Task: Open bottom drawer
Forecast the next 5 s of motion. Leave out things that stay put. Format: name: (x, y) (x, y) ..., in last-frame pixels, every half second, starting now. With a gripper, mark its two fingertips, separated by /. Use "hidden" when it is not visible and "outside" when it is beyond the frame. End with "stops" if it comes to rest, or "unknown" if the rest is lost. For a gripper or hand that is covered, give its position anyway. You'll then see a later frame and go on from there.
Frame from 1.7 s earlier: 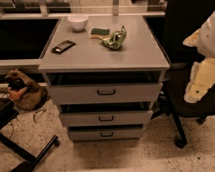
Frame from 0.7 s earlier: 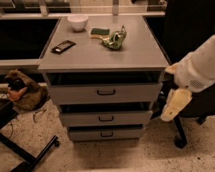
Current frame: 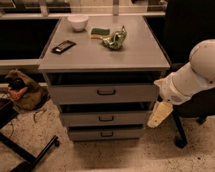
robot gripper: (154, 82)/(150, 126) (144, 98)/(139, 138) (134, 114)/(128, 150) (125, 123)/(119, 157) (125, 125)/(118, 158) (123, 128)/(115, 159) (122, 130)/(111, 158) (121, 128)/(109, 155) (117, 128)/(106, 154) (115, 127)/(104, 151) (114, 126)/(103, 148)

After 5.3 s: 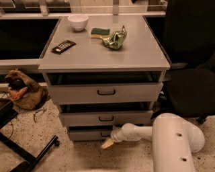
grey bottom drawer with black handle: (106, 133) (106, 133) (106, 133) (106, 133) (106, 134) (106, 135) (106, 135) (106, 135) (106, 136) (106, 137) (106, 138)
robot gripper: (114, 126)/(102, 147) (111, 125)/(99, 145) (109, 125)/(97, 143) (108, 125)/(97, 143) (107, 125)/(97, 143) (108, 126)/(97, 144) (108, 126)/(98, 144) (109, 127)/(98, 147) (109, 128)/(98, 150) (109, 131)/(98, 154) (110, 134)/(98, 158)

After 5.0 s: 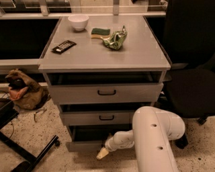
grey bottom drawer with black handle: (106, 138) (106, 139) (106, 141) (106, 141) (106, 142) stops
robot gripper: (110, 134)/(98, 158) (110, 135)/(98, 160) (110, 138)/(98, 163) (110, 140)/(97, 166) (110, 142)/(96, 168) (109, 144)/(95, 171) (108, 150)/(94, 171) (109, 150)/(94, 171) (111, 152)/(94, 171) (112, 151)/(95, 171) (112, 149)/(95, 171)

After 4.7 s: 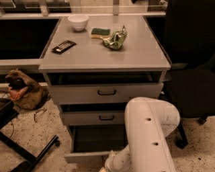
robot gripper: (112, 150)/(95, 171) (111, 148)/(94, 171) (111, 146)/(94, 171) (111, 144)/(94, 171) (111, 143)/(95, 170) (111, 143)/(96, 169) (109, 143)/(95, 169) (105, 144)/(92, 170) (103, 147)/(90, 171) (103, 149)/(90, 171) (103, 150)/(90, 171)

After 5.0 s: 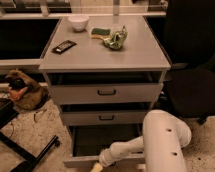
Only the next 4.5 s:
grey bottom drawer with black handle: (106, 146) (106, 148) (106, 148) (106, 148) (106, 148) (106, 148) (106, 148) (106, 148) (105, 149) (106, 150)
robot gripper: (103, 150)/(90, 171) (103, 153)/(91, 171) (103, 157)/(90, 171) (103, 163)/(89, 171) (103, 161)/(88, 171) (104, 156)/(88, 171) (104, 153)/(86, 171) (102, 154)/(86, 171) (102, 157)/(87, 171) (103, 159)/(88, 171)

